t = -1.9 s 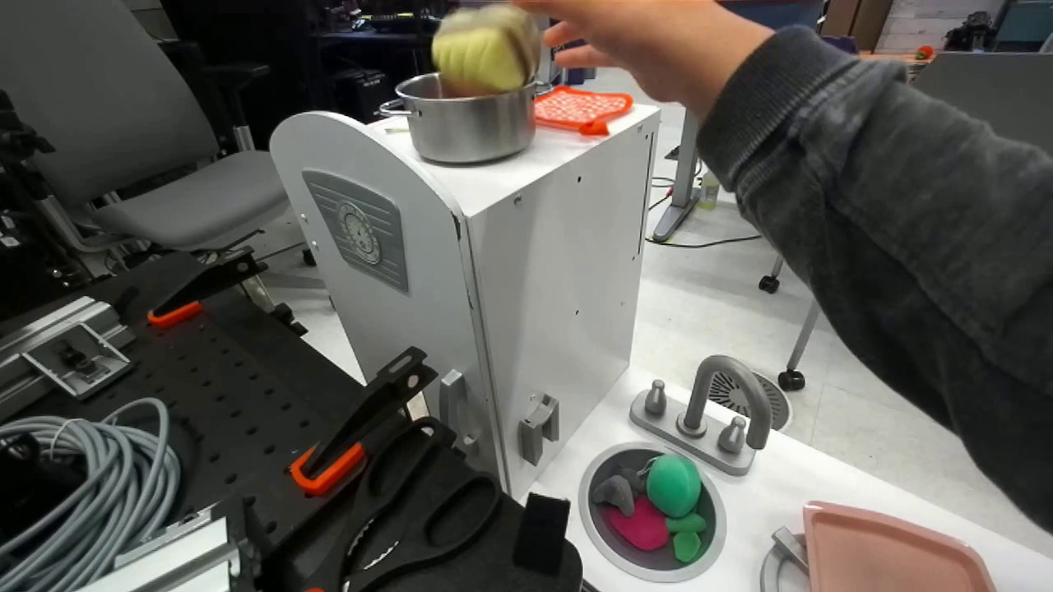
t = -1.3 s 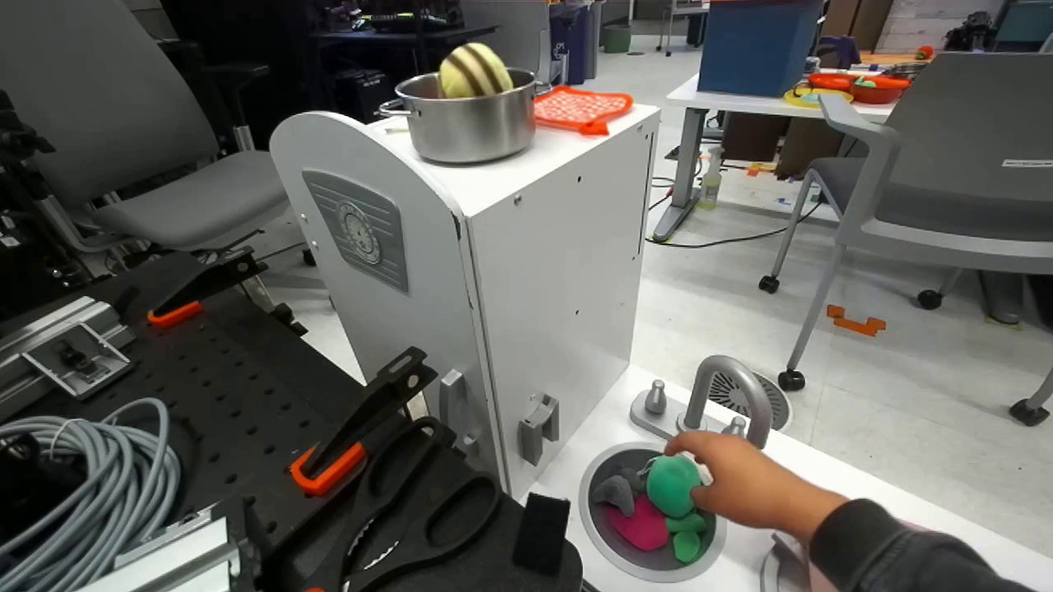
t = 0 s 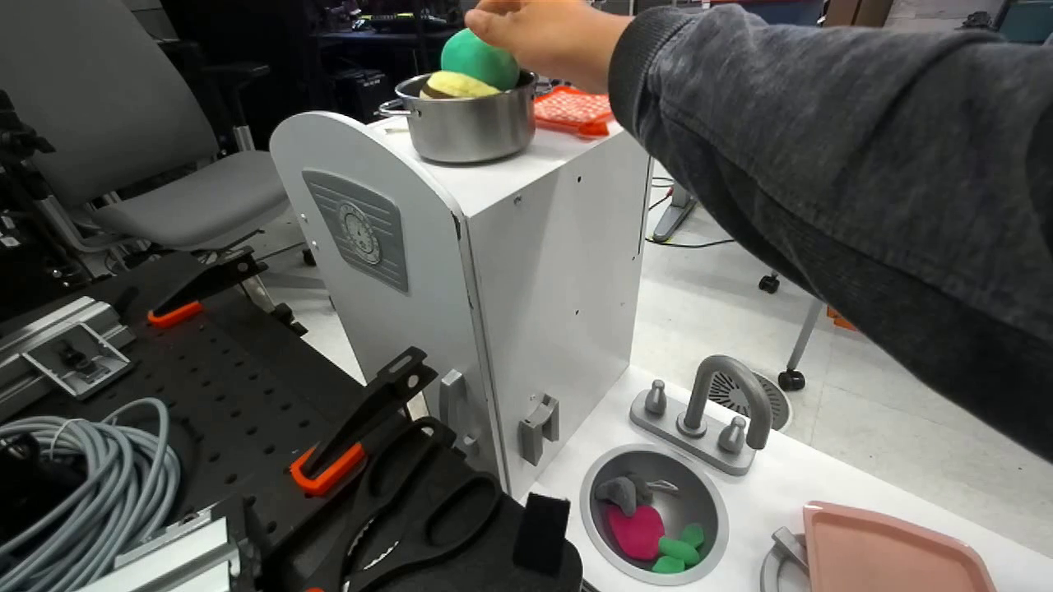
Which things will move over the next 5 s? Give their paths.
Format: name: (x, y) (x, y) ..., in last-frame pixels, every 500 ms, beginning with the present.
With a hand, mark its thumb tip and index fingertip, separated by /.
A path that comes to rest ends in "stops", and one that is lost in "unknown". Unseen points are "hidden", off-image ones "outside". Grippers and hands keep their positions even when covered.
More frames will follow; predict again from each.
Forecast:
magenta plush radish with green leaves: (650, 536) (650, 536) (648, 538) (674, 488) (541, 179) (423, 23) (422, 53) stops
small gray plush toy: (624, 493) (624, 493) (624, 490) (643, 516) (654, 532) stops
human hand: (467, 18)/(479, 10) (570, 47)/(574, 32) (604, 513)/(645, 487) (637, 476)/(652, 426) outside outside (418, 27)/(398, 31) (416, 47)/(411, 46) (435, 45)/(424, 34) (454, 44)/(438, 23) (469, 62)/(453, 31)

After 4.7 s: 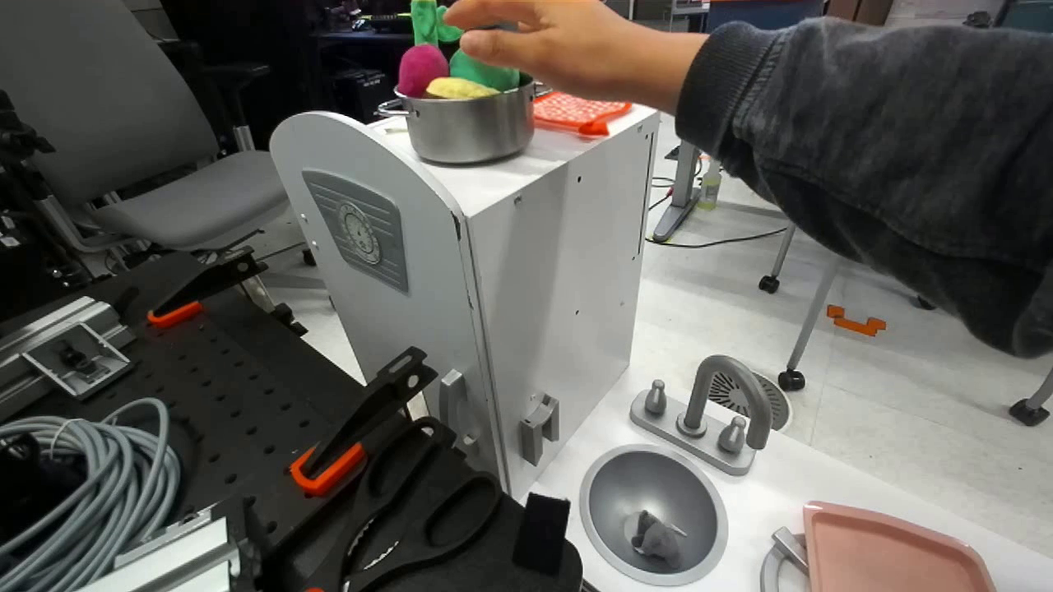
yellow plush with brown stripes: (459, 99) (459, 99) (459, 99) (459, 99) (459, 99) (461, 99) (439, 100) stops
human hand: (462, 43)/(444, 18) (474, 79)/(461, 43) (486, 114)/(477, 67) (492, 133)/(501, 78) (479, 94)/(544, 45) (500, 123)/(515, 82) (495, 135)/(515, 60) (515, 160)/(523, 92) (543, 189)/(534, 144) (566, 218)/(537, 164) (584, 246)/(534, 164)

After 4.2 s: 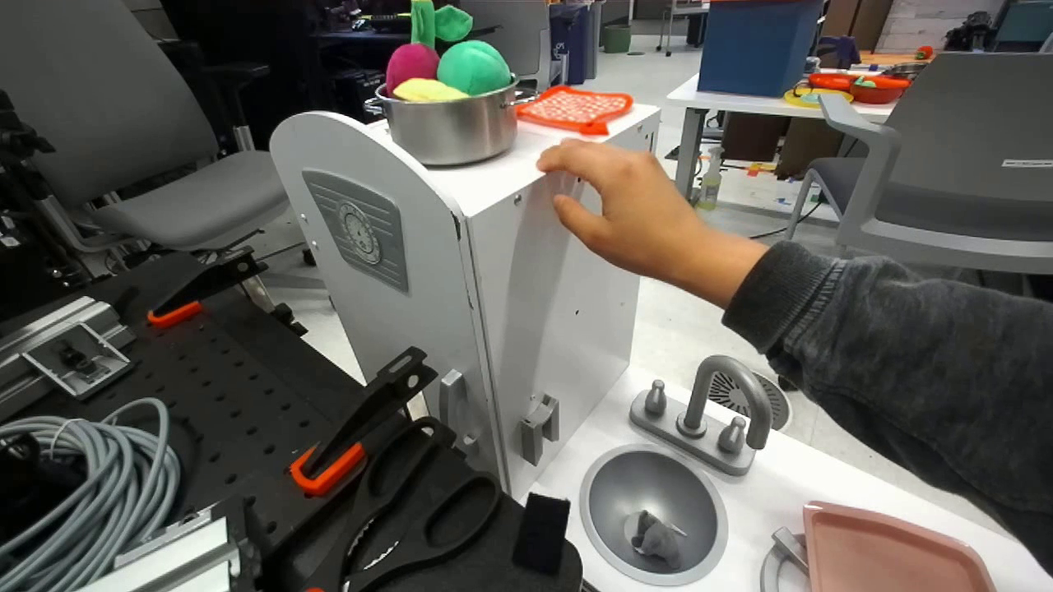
human hand: (555, 201)/(538, 164) (573, 229)/(536, 164) (592, 258)/(533, 164) (602, 249)/(535, 167) (601, 245)/(535, 168) (601, 246)/(535, 168) (599, 253)/(535, 168) (750, 349)/(723, 284) outside outside outside

